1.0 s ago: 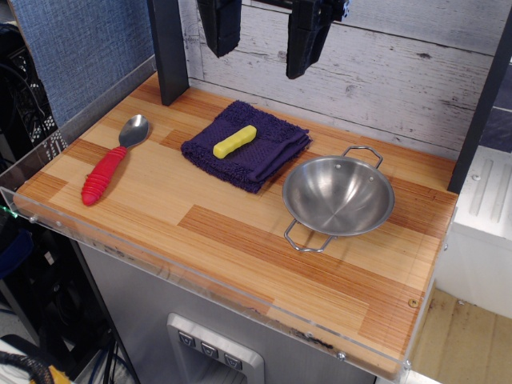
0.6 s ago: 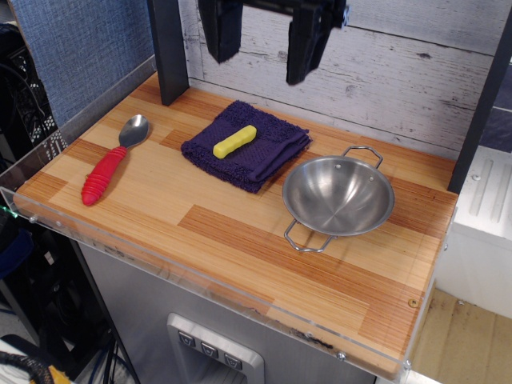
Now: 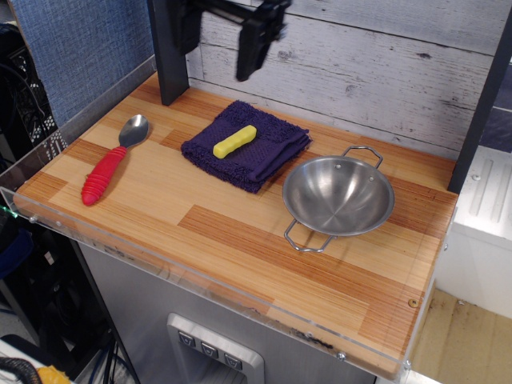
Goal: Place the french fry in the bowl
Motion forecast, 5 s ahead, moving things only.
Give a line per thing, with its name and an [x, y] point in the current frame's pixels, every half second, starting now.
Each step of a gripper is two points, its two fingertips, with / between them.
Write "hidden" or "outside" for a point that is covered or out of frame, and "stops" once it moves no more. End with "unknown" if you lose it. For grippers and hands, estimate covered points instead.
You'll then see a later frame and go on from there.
yellow french fry: [234, 142] [234, 142] [234, 142] [234, 142] [234, 142] [234, 142] [234, 142] [241, 118] [247, 94] [304, 158] [335, 207]
black robot gripper: [186, 53]/[242, 79] [182, 103]/[229, 130] [183, 129]/[227, 151] [187, 132]/[232, 150] [200, 133]/[242, 148] [208, 139]/[244, 151] [215, 144]/[246, 154] [225, 122]/[250, 132] [235, 100]/[254, 109] [290, 165]/[310, 177] [323, 212]/[342, 226]

